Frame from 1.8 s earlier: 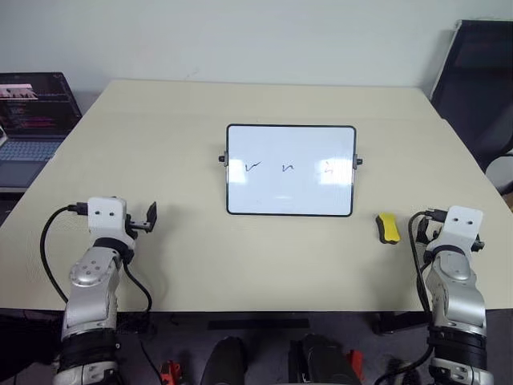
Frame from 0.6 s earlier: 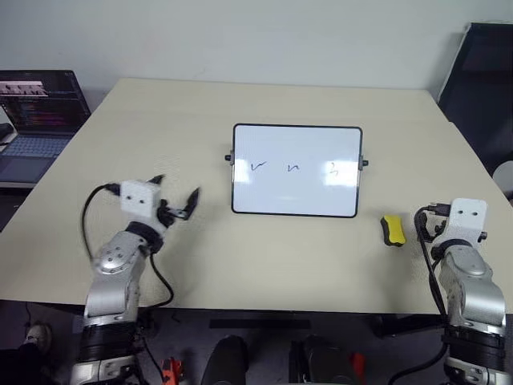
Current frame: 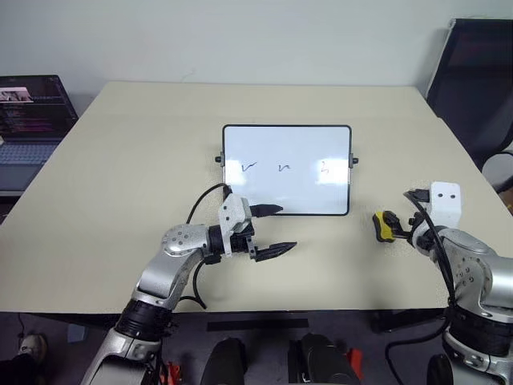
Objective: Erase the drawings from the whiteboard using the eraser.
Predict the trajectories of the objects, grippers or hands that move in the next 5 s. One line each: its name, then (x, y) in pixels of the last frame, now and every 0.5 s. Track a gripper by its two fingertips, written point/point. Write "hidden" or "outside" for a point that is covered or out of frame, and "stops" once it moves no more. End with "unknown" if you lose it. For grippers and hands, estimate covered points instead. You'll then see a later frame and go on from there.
yellow and black eraser: (385, 227) (385, 227) (385, 227) (385, 227) (382, 205) (352, 171) (330, 155) (330, 164) (335, 182) (337, 195) (304, 165)
left gripper: (283, 209)/(297, 243) (289, 210)/(300, 246) (291, 210)/(300, 248) (286, 209)/(296, 245) (273, 191)/(289, 223) (266, 174)/(288, 202) (265, 169)/(287, 195) (263, 168)/(286, 194) (263, 168)/(285, 194) (262, 168)/(285, 194) (244, 173)/(270, 194)
right gripper: (385, 213)/(423, 213) (372, 219)/(410, 220) (367, 220)/(404, 222) (373, 223)/(399, 224) (372, 205)/(392, 203) (343, 173)/(361, 169) (321, 158)/(340, 154) (321, 167)/(339, 162) (326, 185)/(345, 180) (329, 198)/(347, 192) (296, 169)/(313, 161)

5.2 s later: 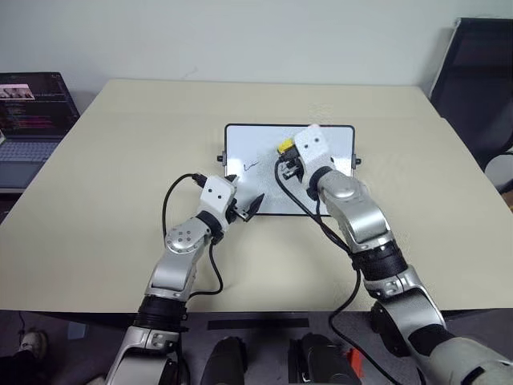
yellow and black eraser: (291, 152) (293, 160) (295, 182) (300, 184) (305, 164) (302, 158) (285, 158) (264, 159) (257, 190) (261, 164) (238, 163)
left gripper: (237, 175)/(265, 193) (237, 172)/(265, 190) (233, 167)/(261, 186) (230, 167)/(258, 186) (230, 167)/(258, 186) (229, 168)/(257, 188) (222, 170)/(251, 188) (215, 171)/(244, 188) (203, 173)/(234, 188) stops
right gripper: (283, 158)/(300, 148) (285, 166)/(302, 156) (287, 188)/(304, 177) (292, 190)/(309, 180) (297, 168)/(313, 160) (294, 164)/(311, 154) (277, 164)/(293, 153) (257, 166)/(272, 154) (251, 197)/(265, 185) (254, 171)/(269, 159) (231, 169)/(245, 156)

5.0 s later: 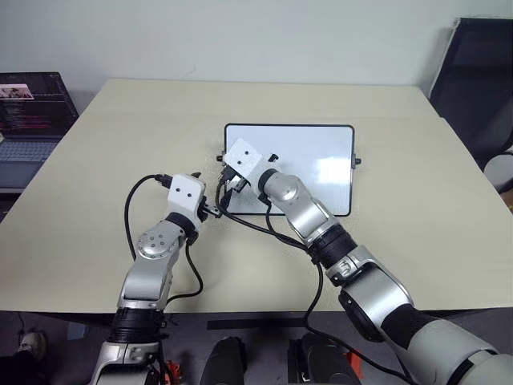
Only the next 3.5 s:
yellow and black eraser: (238, 163) (256, 176) (282, 180) (339, 165) (412, 203) (411, 225) (405, 230) (399, 235)
left gripper: (200, 172)/(232, 188) (201, 172)/(233, 187) (210, 169)/(240, 184) (248, 169)/(276, 191) (321, 192)/(333, 228) (326, 203)/(334, 240) (322, 207)/(330, 244) (318, 210)/(326, 247)
right gripper: (231, 169)/(245, 156) (248, 183)/(264, 171) (275, 186)/(290, 174) (331, 171)/(348, 161) (402, 206)/(422, 202) (402, 225)/(421, 224) (394, 228)/(415, 228) (384, 229)/(416, 231)

